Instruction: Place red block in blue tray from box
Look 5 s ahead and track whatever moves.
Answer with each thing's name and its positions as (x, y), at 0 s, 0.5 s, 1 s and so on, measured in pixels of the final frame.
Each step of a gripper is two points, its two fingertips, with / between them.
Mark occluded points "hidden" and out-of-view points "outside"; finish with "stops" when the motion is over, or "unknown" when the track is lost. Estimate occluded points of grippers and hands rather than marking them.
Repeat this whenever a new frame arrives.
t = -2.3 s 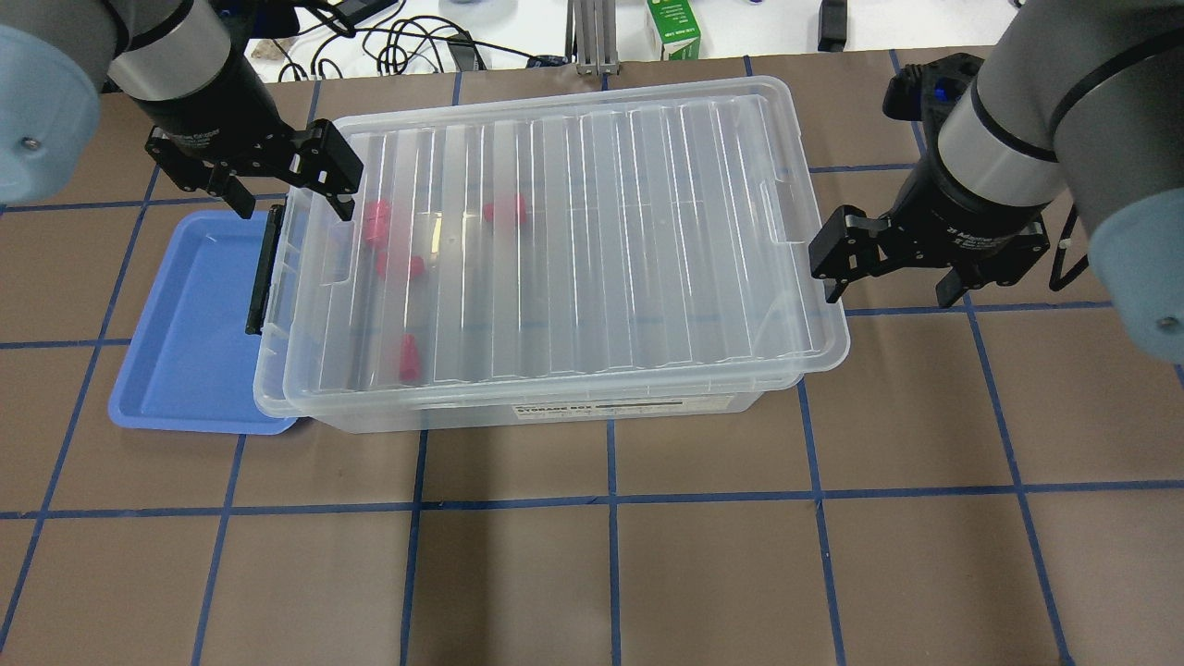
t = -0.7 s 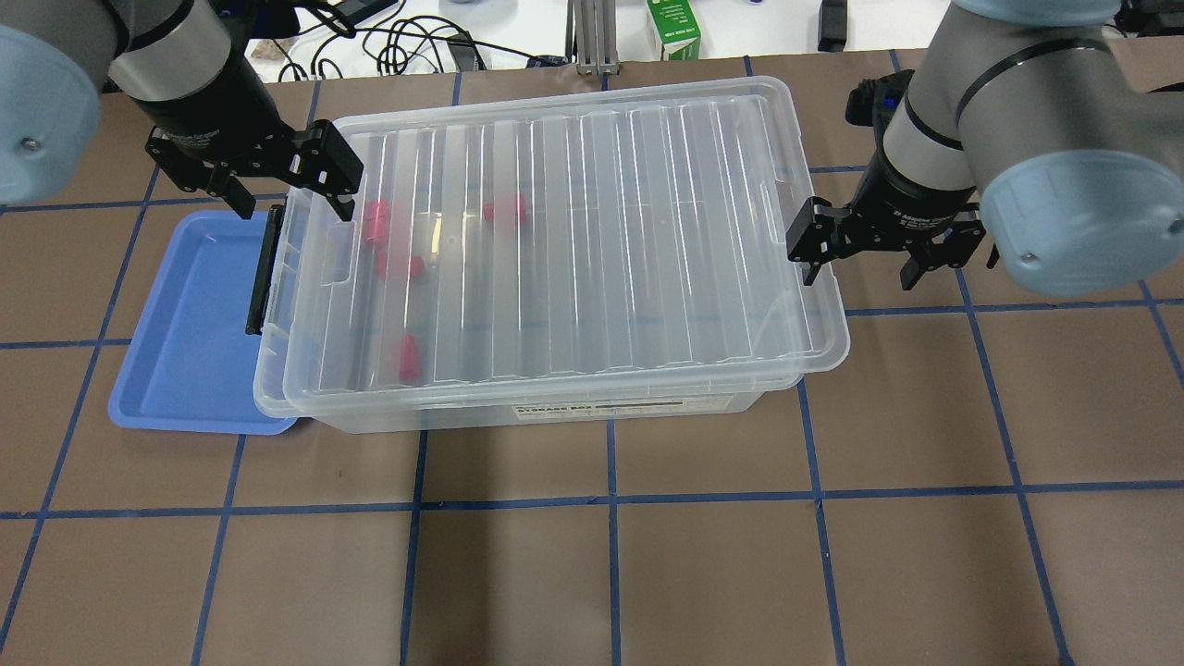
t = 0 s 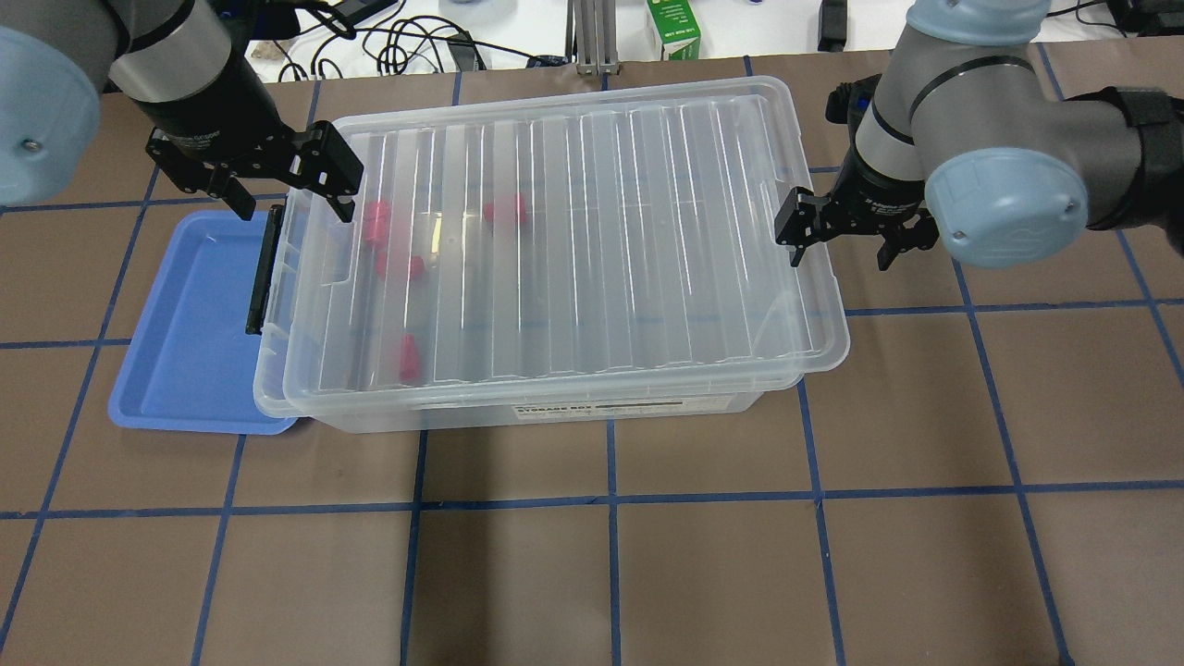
clear plastic box lid: (561, 239) (561, 239) (580, 238) (609, 235) (636, 233) (664, 232) (693, 232) (713, 231) (724, 231) (735, 231) (738, 231)
robot's left gripper: (257, 213)/(348, 214) (257, 214)/(348, 215) (257, 214)/(348, 215) (258, 214)/(348, 215) (260, 216)/(350, 217) (269, 223)/(356, 224) (283, 236)/(366, 236) (304, 266)/(384, 263) (321, 290)/(398, 286) (337, 301)/(410, 296) (369, 315)/(439, 311)
robot's right gripper: (797, 259)/(878, 262) (802, 258)/(882, 263) (832, 242)/(912, 246) (862, 240)/(944, 247) (897, 238)/(980, 245) (918, 239)/(1004, 240) (956, 239)/(1043, 238) (986, 242)/(1074, 241) (991, 243)/(1079, 242) (974, 246)/(1064, 246) (969, 209)/(1061, 211)

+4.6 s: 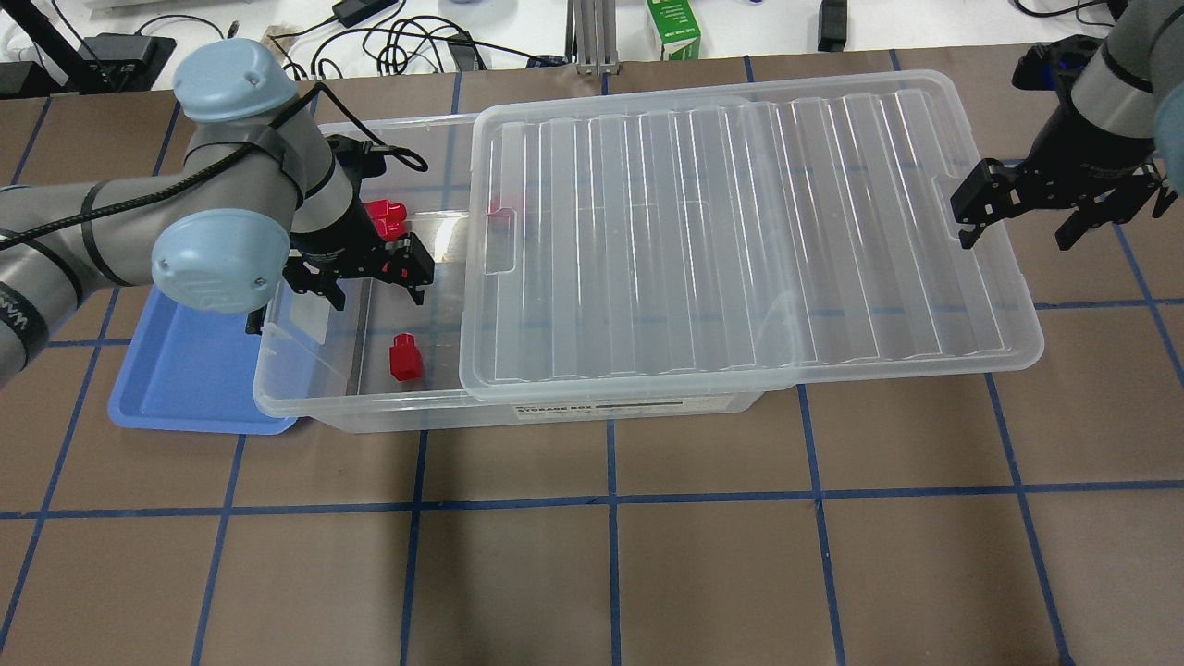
red block: (405, 359) (405, 359) (405, 359) (405, 359) (405, 359) (407, 357) (394, 333) (374, 296) (310, 297) (242, 303) (191, 310)
robot's left gripper: (347, 305)/(419, 299) (371, 318)/(441, 314) (376, 331)/(443, 328) (375, 349)/(441, 343) (380, 357)/(442, 351) (400, 362)/(427, 359) (390, 338)/(414, 334) (359, 287)/(387, 283) (269, 253)/(297, 251) (183, 280)/(207, 280) (186, 312)/(209, 314)
robot's right gripper: (968, 239)/(1058, 240) (970, 207)/(1063, 209) (974, 209)/(1066, 210) (990, 215)/(1084, 214) (985, 230)/(1078, 229) (984, 233)/(1077, 232) (986, 233)/(1079, 231) (1027, 232)/(1118, 227) (1043, 236)/(1129, 226) (1027, 247)/(1110, 238) (1012, 247)/(1094, 238)

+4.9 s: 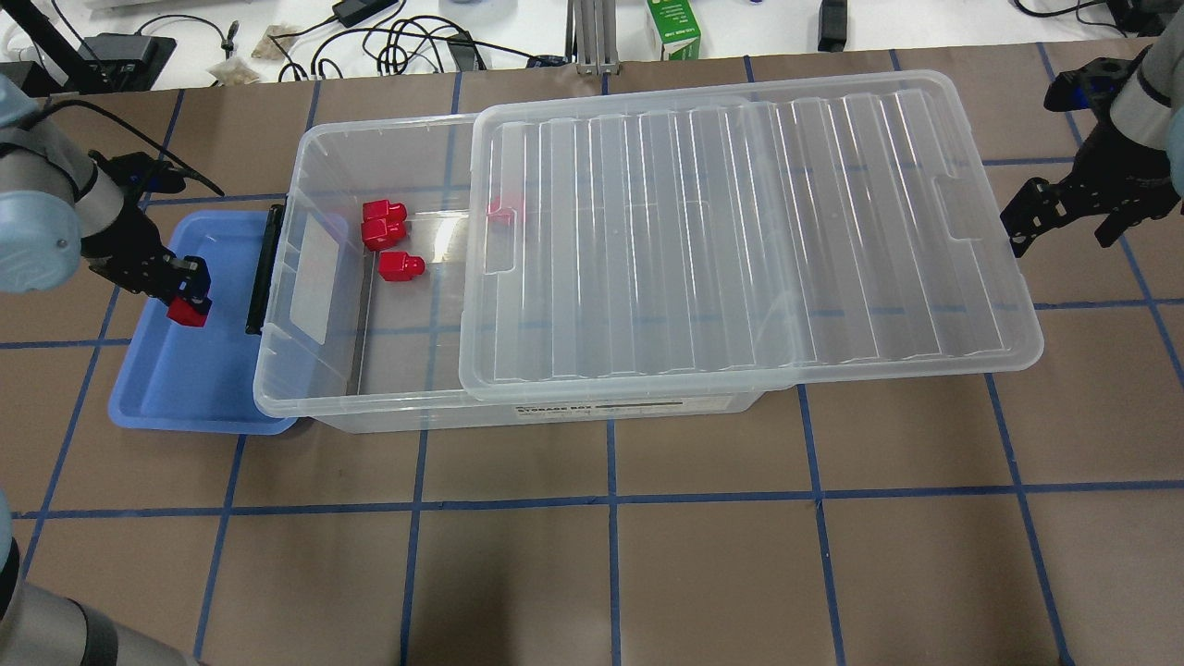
clear plastic box lid: (738, 231) (712, 229) (676, 230) (633, 233) (590, 237) (569, 239) stops
red block: (187, 307) (209, 322) stops
robot's left gripper: (184, 306)/(207, 308) (200, 326)/(221, 328) (187, 314)/(229, 318) (156, 285)/(216, 292) (148, 237)/(219, 246) (219, 209)/(301, 215) (276, 210)/(362, 214) (296, 211)/(386, 214) (309, 211)/(400, 215) stops
robot's right gripper: (1016, 248)/(1098, 238) (986, 244)/(1065, 235) (943, 242)/(1021, 234) (903, 243)/(981, 240) (861, 245)/(940, 245) (837, 247)/(916, 249) (831, 248)/(909, 249) (829, 249)/(908, 250) (844, 236)/(929, 236) (871, 241)/(968, 247) (867, 256)/(970, 263)

